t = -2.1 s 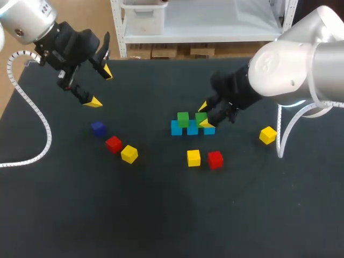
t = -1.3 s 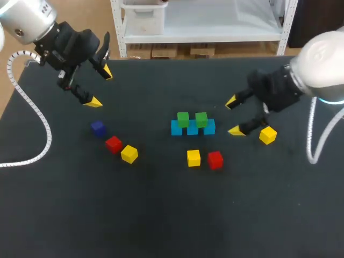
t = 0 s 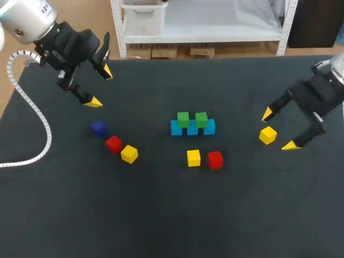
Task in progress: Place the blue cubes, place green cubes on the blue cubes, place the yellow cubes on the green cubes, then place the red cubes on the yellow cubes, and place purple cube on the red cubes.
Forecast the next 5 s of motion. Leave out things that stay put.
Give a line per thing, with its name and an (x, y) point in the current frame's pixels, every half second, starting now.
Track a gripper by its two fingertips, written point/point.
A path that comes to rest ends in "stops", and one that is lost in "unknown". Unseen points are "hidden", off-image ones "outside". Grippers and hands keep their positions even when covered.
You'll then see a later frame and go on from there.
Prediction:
robot's left gripper: (109, 78)/(99, 103) (109, 78)/(99, 104) (109, 78)/(99, 103) (109, 78)/(99, 103) (109, 78)/(100, 104) (153, 93)/(150, 121) (172, 121)/(173, 151) (190, 137)/(191, 166) (191, 141)/(194, 168) (190, 144)/(192, 169) (190, 149)/(192, 158)
robot's right gripper: (282, 148)/(264, 121) (287, 142)/(266, 119) (286, 138)/(267, 115) (314, 135)/(301, 110) (324, 137)/(312, 112) stops

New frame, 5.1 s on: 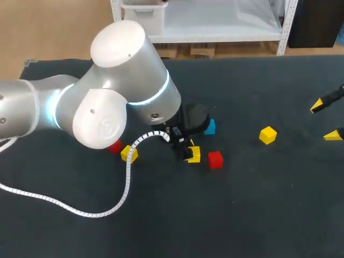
yellow cube: (194, 154) (190, 126) (188, 108) (193, 106) (196, 110) (194, 112) stops
robot's left gripper: (191, 147)/(192, 156) (186, 119)/(187, 129) (183, 99)/(184, 109) (192, 98)/(192, 107) (193, 103)/(194, 112) (191, 104)/(192, 113) stops

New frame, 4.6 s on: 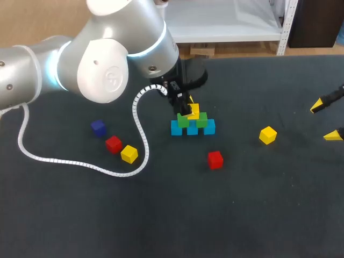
robot's left gripper: (190, 104)/(191, 113) (190, 103)/(191, 114) (190, 104)/(190, 113) (190, 104)/(190, 112) (189, 95)/(191, 119) (173, 93)/(172, 121) (144, 113)/(132, 142) (119, 130)/(99, 156) (125, 139)/(103, 164) (138, 139)/(118, 163) (134, 147)/(123, 159)

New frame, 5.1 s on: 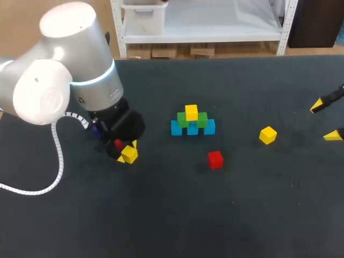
yellow cube: (129, 154) (128, 147) (125, 118) (145, 106) (162, 101) (168, 103) (172, 106) (176, 109) (177, 110) stops
robot's left gripper: (133, 148)/(123, 160) (130, 141)/(124, 149) (124, 112)/(121, 121) (144, 99)/(143, 108) (161, 94)/(161, 102) (169, 99)/(170, 107) (173, 101)/(173, 109) (174, 104)/(175, 112) (176, 105)/(176, 113) stops

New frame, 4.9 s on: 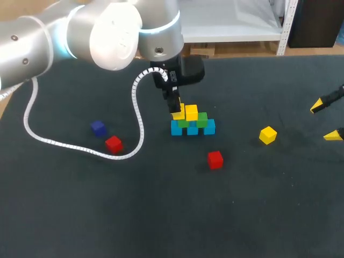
robot's left gripper: (177, 106)/(177, 114) (177, 106)/(178, 114) (178, 106)/(178, 114) (178, 106)/(178, 114) (178, 107)/(179, 114) (178, 107)/(179, 115) (179, 106)/(179, 116) (177, 93)/(177, 115) (150, 85)/(148, 110) (112, 90)/(108, 116) (91, 96)/(84, 124)

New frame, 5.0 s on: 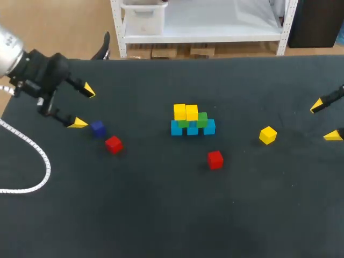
yellow cube: (268, 135) (268, 135) (268, 135) (268, 135) (268, 135) (268, 135) (268, 135) (267, 131) (267, 123) (251, 112) (233, 102)
robot's right gripper: (324, 137)/(312, 112) (324, 137)/(312, 112) (324, 133)/(304, 108) (300, 138)/(276, 114) (284, 140)/(261, 118) (281, 141)/(258, 119) (278, 141)/(262, 125) (272, 137)/(265, 129) (272, 126)/(268, 117) (255, 114)/(253, 105) (237, 105)/(236, 96)

